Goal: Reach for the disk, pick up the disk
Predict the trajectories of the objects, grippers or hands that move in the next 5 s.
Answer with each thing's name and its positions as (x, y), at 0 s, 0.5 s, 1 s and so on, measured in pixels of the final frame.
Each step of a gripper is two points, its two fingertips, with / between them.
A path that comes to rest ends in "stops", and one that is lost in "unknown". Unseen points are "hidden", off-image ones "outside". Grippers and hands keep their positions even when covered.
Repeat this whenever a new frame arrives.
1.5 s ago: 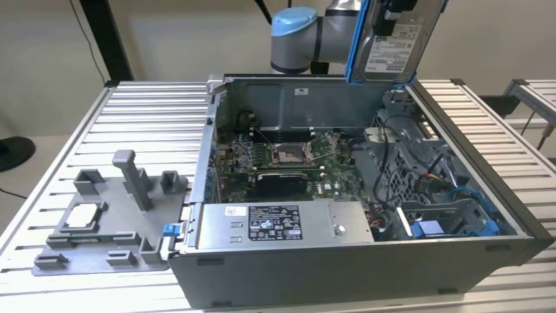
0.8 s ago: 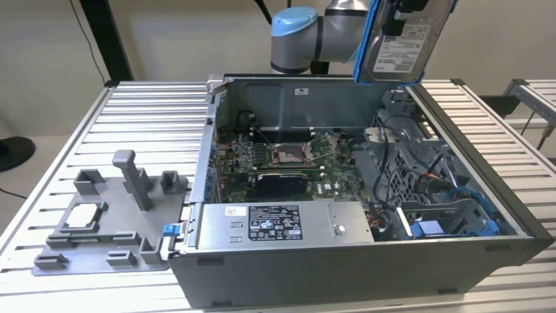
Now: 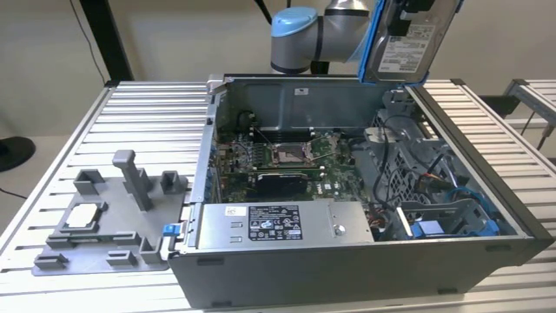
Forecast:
hard disk in blue caddy: (408, 32) (409, 33) (410, 33) (411, 33) (411, 34) (412, 34) (414, 36) (415, 37) (417, 39) (419, 41) (422, 44)
gripper: (400, 29)/(400, 29) (400, 29)/(400, 29) (401, 29)/(401, 29) (402, 30)/(402, 30) (403, 31)/(403, 31) (404, 32)/(404, 32) (405, 34)/(405, 34) (406, 35)/(406, 35) (407, 36)/(407, 36) (409, 38)/(409, 38) (411, 41)/(411, 41)

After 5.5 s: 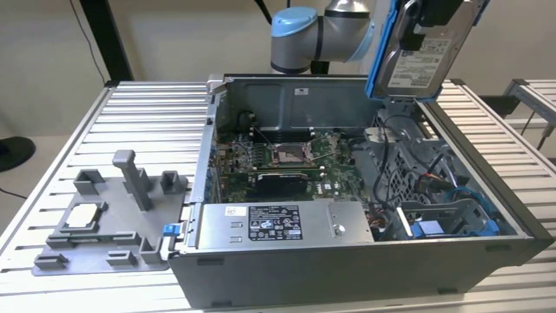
hard disk in blue caddy: (424, 46) (426, 49) (429, 52) (432, 55) (435, 58) (438, 61) (442, 64) (445, 66) (447, 68) (450, 71) (453, 73)
gripper: (413, 44)/(413, 44) (414, 47)/(414, 47) (416, 50)/(416, 50) (418, 54)/(418, 54) (422, 58)/(422, 58) (425, 62)/(425, 62) (428, 65)/(428, 65) (431, 68)/(431, 68) (433, 71)/(433, 71) (435, 73)/(435, 73) (437, 75)/(437, 75)

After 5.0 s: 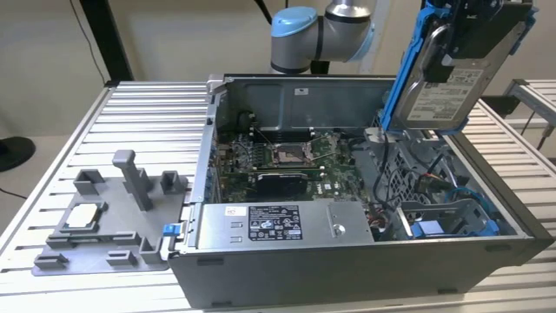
hard disk in blue caddy: (453, 73) (455, 75) (456, 76) (457, 77) (459, 79) (462, 81) (465, 84) (473, 91) (480, 97) (488, 104) (492, 108)
gripper: (437, 75)/(437, 75) (440, 78)/(440, 78) (440, 79)/(440, 79) (441, 79)/(441, 79) (442, 81)/(442, 81) (445, 84)/(445, 84) (450, 89)/(450, 89) (457, 95)/(457, 95) (465, 101)/(465, 101) (474, 108)/(474, 108) (481, 114)/(481, 114)

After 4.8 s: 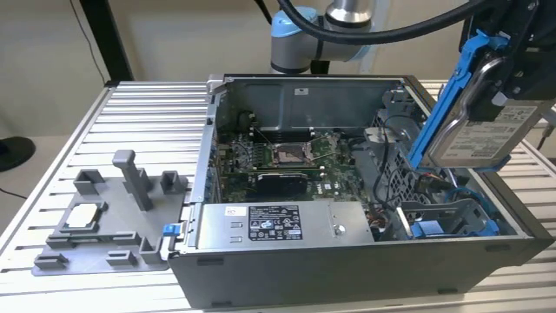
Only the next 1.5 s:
hard disk in blue caddy: (491, 107) (495, 110) (498, 113) (500, 116)
gripper: (479, 112)/(479, 112) (483, 116)/(483, 116) (483, 118)/(483, 118) (487, 122)/(487, 122)

